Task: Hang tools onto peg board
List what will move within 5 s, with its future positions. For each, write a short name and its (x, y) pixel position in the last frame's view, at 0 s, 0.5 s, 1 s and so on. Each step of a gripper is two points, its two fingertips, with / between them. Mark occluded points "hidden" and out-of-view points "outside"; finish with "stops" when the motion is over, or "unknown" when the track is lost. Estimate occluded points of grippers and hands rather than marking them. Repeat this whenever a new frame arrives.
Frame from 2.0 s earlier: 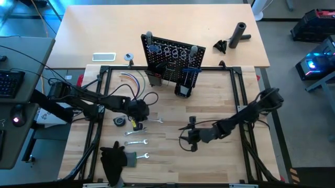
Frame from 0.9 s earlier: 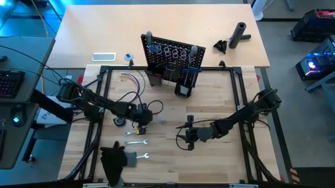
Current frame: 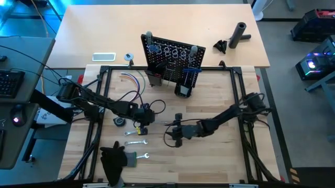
small silver wrench: (158, 122) (158, 122) (158, 123) (159, 123) (159, 124) (159, 124) (159, 124) (159, 124) (159, 122) (160, 114) (164, 103)
robot's left gripper: (152, 122)/(152, 122) (152, 122)/(152, 122) (150, 124)/(150, 124) (151, 124)/(151, 129) (151, 126)/(151, 126) (153, 125)/(153, 126) (155, 125)/(155, 125) (155, 126)/(155, 126) (150, 122)/(150, 123) (143, 115)/(143, 118) (144, 120)/(144, 122)
robot's right gripper: (165, 132)/(165, 125) (159, 125)/(159, 119) (159, 126)/(159, 121) (158, 127)/(159, 122) (159, 130)/(159, 125) (159, 129)/(159, 125) (160, 128)/(160, 123) (160, 125)/(160, 124) (162, 124)/(162, 124) (167, 116)/(167, 116) (166, 99)/(167, 99)

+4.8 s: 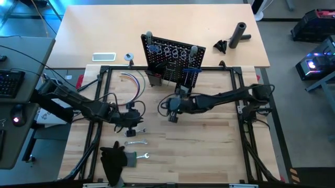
small silver wrench: (163, 105) (167, 101) (171, 97) (176, 97) (183, 101) (187, 103) (176, 97) (167, 92) (167, 89) (167, 87) (165, 82)
robot's left gripper: (143, 119)/(143, 121) (145, 120)/(145, 123) (147, 120)/(147, 122) (147, 120)/(147, 122) (149, 119)/(149, 122) stops
robot's right gripper: (167, 104)/(167, 104) (167, 95)/(167, 95) (174, 96)/(174, 96) (187, 96)/(187, 95) (198, 93)/(198, 93) (183, 104)/(183, 104) (170, 102)/(170, 102) (168, 96)/(168, 95) (169, 92)/(169, 92) stops

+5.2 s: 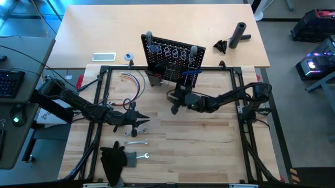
medium silver wrench: (136, 132) (136, 132) (136, 132) (136, 132) (136, 132) (136, 131) (141, 131) (145, 131) (147, 131) stops
robot's left gripper: (149, 118)/(150, 120) (143, 130)/(143, 132) (138, 132)/(138, 134) (139, 130)/(139, 133) (137, 128)/(137, 131) (134, 130)/(134, 131) (141, 131)/(141, 131) (143, 130)/(143, 130) stops
robot's right gripper: (168, 97)/(170, 94) (166, 112)/(168, 108) (168, 125)/(168, 121) (168, 126)/(168, 122) (168, 127)/(169, 123) (168, 130)/(169, 126) (169, 137)/(168, 132) (168, 135)/(168, 131) (168, 134)/(167, 130) (166, 133)/(166, 128) (156, 134)/(156, 130)

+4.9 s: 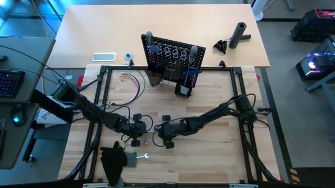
medium silver wrench: (148, 132) (148, 132) (148, 132) (148, 131) (148, 131) (148, 131) (149, 131) (151, 130) (152, 128) stops

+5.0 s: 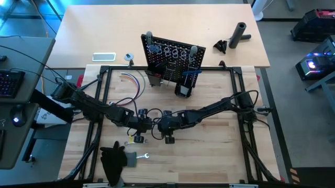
medium silver wrench: (154, 127) (154, 127) (154, 127) (155, 126) (162, 120) (171, 102) (174, 102) (177, 102) (179, 101) (180, 99) (178, 96)
robot's left gripper: (150, 129)/(150, 129) (149, 129)/(149, 129) (149, 130)/(149, 130) (150, 129)/(150, 130) (149, 121)/(149, 126) (147, 121)/(146, 125) (149, 124)/(149, 128) (154, 125)/(154, 129) (160, 124)/(160, 128) stops
robot's right gripper: (160, 130)/(160, 128) (159, 130)/(158, 129) (158, 131)/(157, 127) (159, 128)/(159, 127) (172, 121)/(172, 120) (176, 104)/(176, 104) (191, 100)/(191, 100) (183, 106)/(183, 106) (181, 105)/(181, 105) (182, 103)/(182, 103) (180, 100)/(180, 100)

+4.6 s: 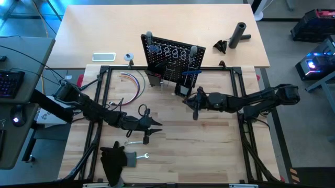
medium silver wrench: (181, 98) (177, 95) (174, 92) (173, 90) (173, 89) (174, 88) (173, 85) (172, 81) (171, 78) stops
robot's left gripper: (162, 126)/(162, 130) (163, 125)/(163, 129) (163, 126)/(163, 130) (162, 126)/(162, 130) (162, 127)/(162, 131) (162, 127)/(162, 131) (162, 126)/(162, 131) (162, 127)/(161, 131) (157, 130)/(156, 134) (146, 140)/(146, 144) (145, 137)/(144, 140)
robot's right gripper: (182, 101)/(182, 101) (179, 99)/(179, 99) (173, 96)/(174, 96) (174, 97)/(174, 96) (173, 98)/(173, 98) (177, 95)/(177, 95) (177, 96)/(177, 96) (176, 99)/(178, 97) (175, 104)/(177, 101) (176, 114)/(177, 110) (177, 120)/(178, 116)

